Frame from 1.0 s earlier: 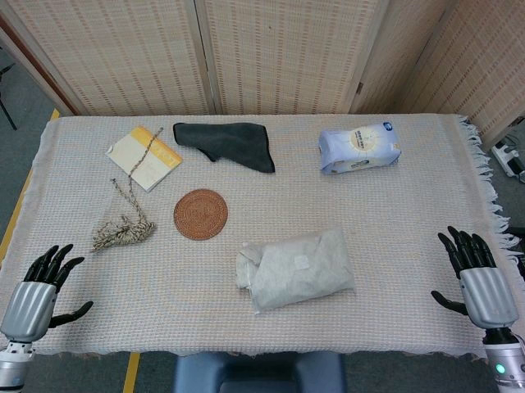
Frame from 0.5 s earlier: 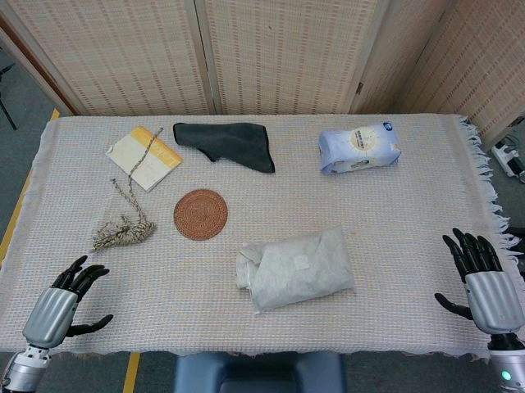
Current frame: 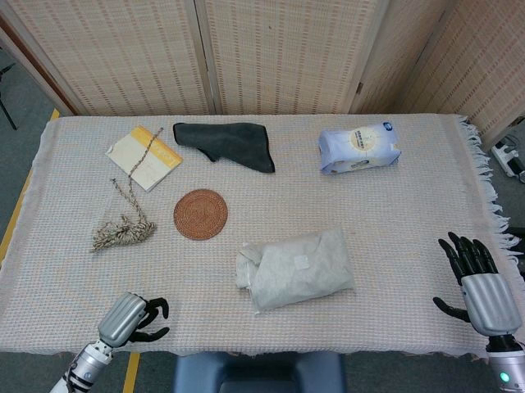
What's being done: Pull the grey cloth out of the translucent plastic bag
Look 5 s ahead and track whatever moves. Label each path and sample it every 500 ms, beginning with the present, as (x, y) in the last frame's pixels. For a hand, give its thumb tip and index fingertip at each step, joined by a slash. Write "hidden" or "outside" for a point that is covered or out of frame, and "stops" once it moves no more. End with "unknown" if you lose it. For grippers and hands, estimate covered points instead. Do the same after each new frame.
left robot hand: (169, 329)/(166, 317) (201, 300)/(204, 287) (221, 294)/(223, 278) (234, 292)/(235, 280) (243, 289)/(243, 282) (246, 286)/(245, 282) (242, 288)/(240, 285) (236, 289)/(234, 286) (231, 287)/(230, 284) (229, 284)/(227, 281) (226, 282)/(225, 278)
right robot hand: (434, 299)/(439, 240) (432, 300)/(436, 242) (432, 300)/(436, 242) (434, 299)/(439, 239) (435, 297)/(440, 237) (431, 296)/(434, 238) (407, 295)/(408, 246) (362, 299)/(364, 283) (353, 298)/(358, 285) (349, 290)/(355, 280) (352, 284)/(360, 280)

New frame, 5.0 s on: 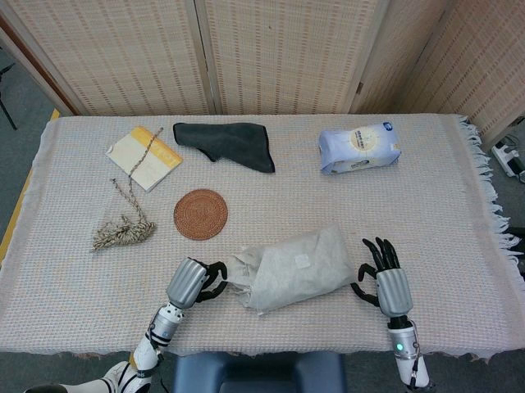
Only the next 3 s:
grey cloth: (292, 269) (291, 268) (290, 267) (267, 264) (222, 264) (212, 264) (212, 264)
translucent plastic bag: (299, 269) (299, 267) (302, 265) (319, 255) (341, 248) (350, 255) (352, 257)
left robot hand: (226, 282)/(225, 278) (225, 280)/(223, 277) (217, 276)/(215, 272) (187, 265)/(185, 261) (141, 257)/(139, 253) (145, 275)/(134, 231) (98, 294)/(73, 244)
right robot hand: (352, 284)/(360, 280) (351, 281)/(357, 279) (357, 277)/(363, 275) (377, 267)/(383, 266) (398, 262)/(404, 261) (414, 276)/(423, 234) (448, 292)/(460, 235)

